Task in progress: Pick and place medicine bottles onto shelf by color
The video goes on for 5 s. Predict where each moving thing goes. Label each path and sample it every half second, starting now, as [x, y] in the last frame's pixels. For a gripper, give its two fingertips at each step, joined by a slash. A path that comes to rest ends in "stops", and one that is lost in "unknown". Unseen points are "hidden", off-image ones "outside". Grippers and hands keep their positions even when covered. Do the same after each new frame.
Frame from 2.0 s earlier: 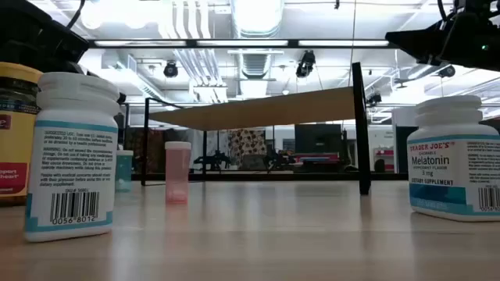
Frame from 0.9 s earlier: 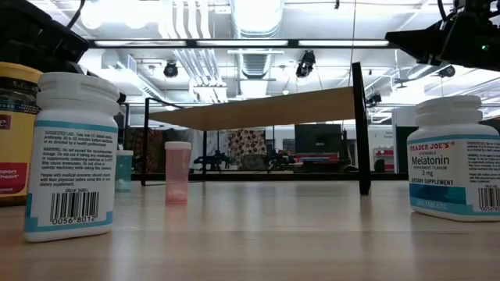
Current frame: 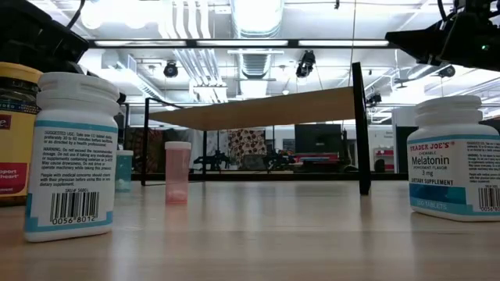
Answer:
robot's left gripper: [129, 97]/[129, 97] [129, 97]/[129, 97] [129, 97]/[129, 97] [129, 97]/[129, 97] [131, 96]/[131, 96] outside outside outside stops
robot's right gripper: [379, 46]/[379, 46] [379, 46]/[379, 46] [379, 46]/[379, 46] [379, 46]/[379, 46] [379, 46]/[379, 46] [380, 40]/[380, 40] [381, 34]/[381, 34] outside outside outside outside

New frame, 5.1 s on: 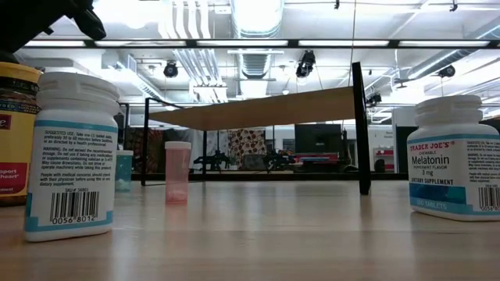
pink pill vial: [177, 173] [177, 173] [177, 173] [177, 173] [177, 173] [177, 173] [179, 138] [222, 76] [253, 61] [260, 80] [267, 98]
robot's right gripper: outside outside [201, 63]/[200, 67] [189, 125]/[191, 122] [178, 133]/[180, 132] [184, 150]/[185, 147] [180, 133]/[180, 132] [224, 21]/[226, 26] [260, 73]/[264, 75] [265, 83]/[269, 85] [260, 52]/[268, 58]

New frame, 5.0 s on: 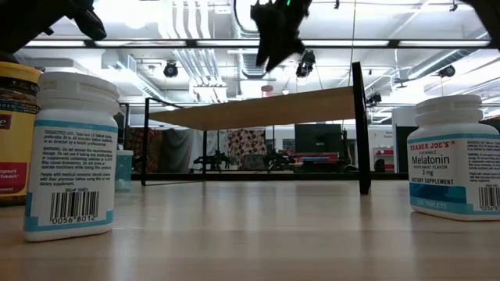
amber bottle with yellow label and cap: [11, 134] [11, 134] [11, 134] [11, 134] [11, 134] [11, 134] [11, 134] [11, 134] [36, 114] [97, 65] [165, 27]
robot's left gripper: outside outside outside outside [79, 13]/[79, 13] [46, 18]/[51, 15] outside/[28, 46] [20, 61]/[49, 58] [20, 77]/[39, 76] [45, 19]/outside outside
robot's right gripper: [260, 52]/[268, 58] outside outside outside/[367, 6] [385, 6]/[369, 13] [394, 8]/[369, 17] [396, 6]/[367, 18] [396, 8]/[367, 20] stops

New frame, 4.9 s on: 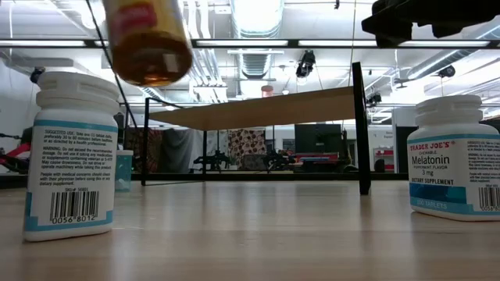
amber bottle with yellow label and cap: [146, 25] [241, 34] [220, 51] [205, 72] [191, 76] [189, 80] [189, 80] [189, 80] [190, 81] [194, 83] [204, 87]
robot's left gripper: outside [225, 6]/outside [208, 23]/[214, 15] [195, 42]/[202, 37] [192, 48]/[200, 43] [190, 51]/[198, 47] [189, 49]/[199, 43] [202, 9]/outside [181, 54]/[180, 54] [188, 76]/[188, 76] [197, 79]/[197, 80]

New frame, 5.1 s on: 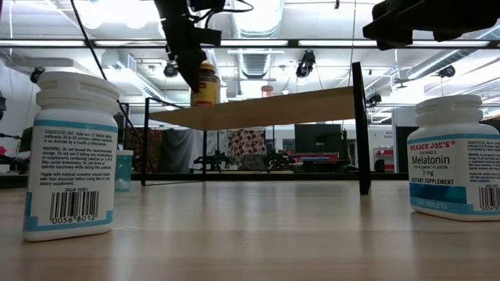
white melatonin bottle: [456, 159] [456, 159] [456, 159] [456, 159] [456, 159] [456, 159] [456, 159] [460, 135] [378, 34] [302, 29] [287, 61]
robot's left gripper: [199, 79]/[199, 79] [216, 43]/[216, 43] outside outside outside outside outside outside outside outside outside
robot's right gripper: [396, 19]/[367, 29] [396, 19]/[368, 30] outside outside/[423, 17] [434, 33]/[460, 55] [423, 96]/[459, 105] [430, 119]/[457, 123] [442, 107]/[455, 113] outside outside/[305, 7] [294, 36]/[293, 45]

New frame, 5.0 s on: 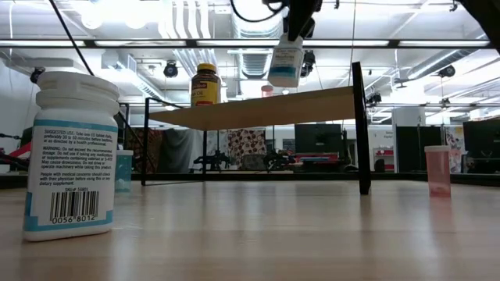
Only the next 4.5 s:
white melatonin bottle: [287, 61] [287, 64] [292, 71] [295, 75] [295, 75] [295, 75] [295, 75] [295, 83] stops
robot's right gripper: [294, 36]/[293, 45] [295, 41]/[294, 50] [298, 48]/[298, 56] [298, 48]/[298, 57] [296, 47]/[297, 55] [283, 31]/[283, 39] [296, 59]/[296, 59] [292, 76]/[292, 76] stops

